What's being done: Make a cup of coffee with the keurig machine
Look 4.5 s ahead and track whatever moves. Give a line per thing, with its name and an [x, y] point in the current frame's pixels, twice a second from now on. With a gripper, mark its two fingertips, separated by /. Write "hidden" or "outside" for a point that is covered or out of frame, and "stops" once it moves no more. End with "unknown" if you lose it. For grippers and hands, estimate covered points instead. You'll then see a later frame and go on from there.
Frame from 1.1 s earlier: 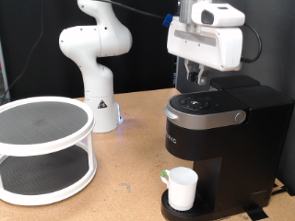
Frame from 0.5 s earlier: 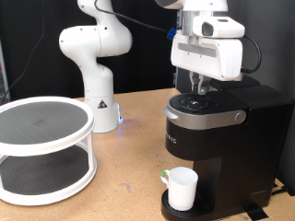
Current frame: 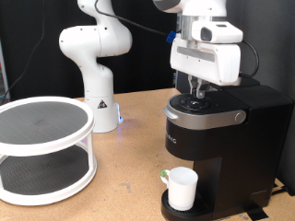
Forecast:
gripper: [198, 94]/[198, 94] [196, 99]/[196, 99] [195, 103]/[195, 103] [195, 103]/[195, 103] [195, 103]/[195, 103] [193, 103]/[193, 103] stops

